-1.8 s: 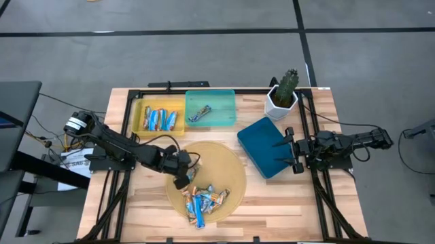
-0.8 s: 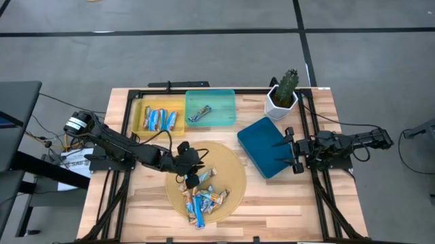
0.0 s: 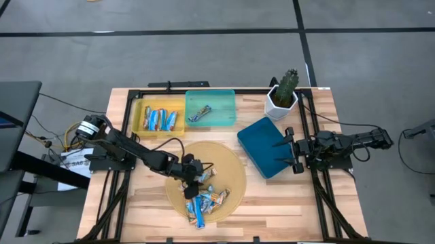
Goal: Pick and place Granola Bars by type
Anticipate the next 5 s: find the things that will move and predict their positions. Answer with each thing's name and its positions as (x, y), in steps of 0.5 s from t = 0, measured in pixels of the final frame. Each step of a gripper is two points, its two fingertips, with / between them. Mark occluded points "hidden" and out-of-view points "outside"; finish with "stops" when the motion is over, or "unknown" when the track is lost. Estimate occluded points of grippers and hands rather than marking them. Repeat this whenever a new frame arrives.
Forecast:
blue and orange granola bar: (205, 176) (205, 176) (205, 176) (205, 176) (207, 174) (218, 168) (224, 157) (229, 145) (241, 135) (250, 129) (254, 130)
robot's left gripper: (202, 176)/(203, 184) (200, 174)/(201, 184) (202, 173)/(203, 183) (201, 177)/(201, 180) (202, 178)/(202, 179) (214, 174)/(214, 174) (226, 154)/(226, 154) (228, 147)/(228, 147) (233, 136)/(233, 136) (253, 131)/(253, 131) (257, 132)/(257, 132)

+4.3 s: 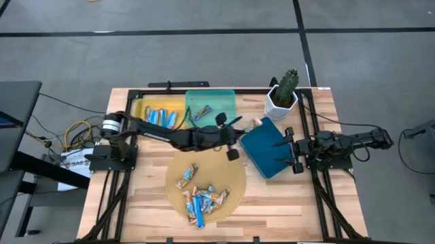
blue and orange granola bar: (249, 129) (252, 129) (256, 130) (258, 131) (255, 139) stops
robot's left gripper: (245, 131)/(245, 131) (257, 131)/(257, 131) (255, 132)/(255, 132) (253, 133)/(253, 133) (254, 135)/(254, 136) (254, 135)/(254, 137) (260, 145)/(260, 148) (249, 164)/(249, 167) (225, 183)/(224, 186) (211, 192)/(210, 195) (210, 191)/(206, 199)

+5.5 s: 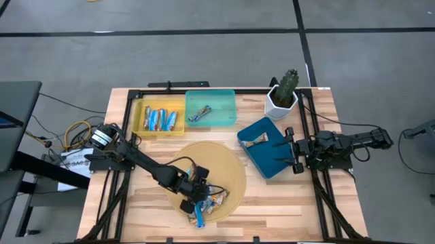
blue and orange granola bar: (207, 195) (208, 195) (216, 195) (234, 173) (244, 148) (246, 134) (255, 131) (258, 127) (255, 130) (254, 134) (251, 134)
robot's left gripper: (208, 189)/(205, 196) (206, 193)/(206, 194) (211, 194)/(211, 194) (236, 177)/(236, 177) (245, 149)/(245, 149) (243, 134)/(243, 134) (254, 130)/(254, 131) (253, 129)/(253, 129) (251, 131)/(251, 132) (251, 134)/(251, 136) (252, 132)/(253, 136)

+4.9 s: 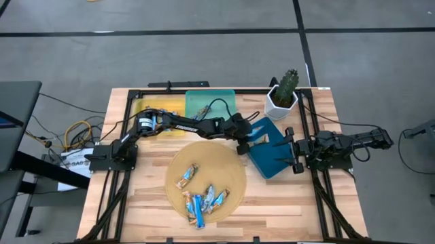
robot's left gripper: (251, 133)/(252, 136) (258, 139)/(258, 143) (246, 165)/(245, 170) (222, 185)/(220, 190) (198, 175)/(199, 180) (188, 172)/(190, 176) (186, 171)/(191, 178) (186, 171)/(191, 179) (186, 172)/(191, 179) (186, 172)/(190, 179) (187, 176)/(188, 178)

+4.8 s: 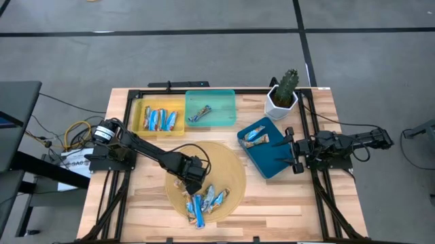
blue and orange granola bar: (185, 175) hidden hidden (241, 150) (242, 149) (249, 141) (255, 131) (255, 134) (257, 136) stops
robot's left gripper: (187, 175)/(189, 178) (190, 176)/(190, 177) (209, 171)/(210, 173) (236, 159)/(236, 160) (244, 155)/(244, 157) (246, 136)/(247, 138) (261, 130)/(261, 131) (258, 133)/(259, 134) (258, 136)/(258, 137) (261, 134)/(261, 135) (256, 131)/(257, 133)

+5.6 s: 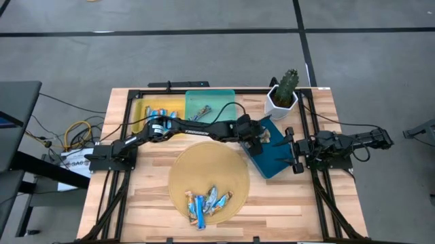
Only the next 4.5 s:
robot's left gripper: (259, 133)/(261, 138) (259, 155)/(258, 161) (229, 184)/(225, 188) (209, 194)/(204, 197) (199, 211)/(193, 213) (202, 210)/(196, 211) (203, 211)/(197, 212) (201, 212)/(196, 213) stops

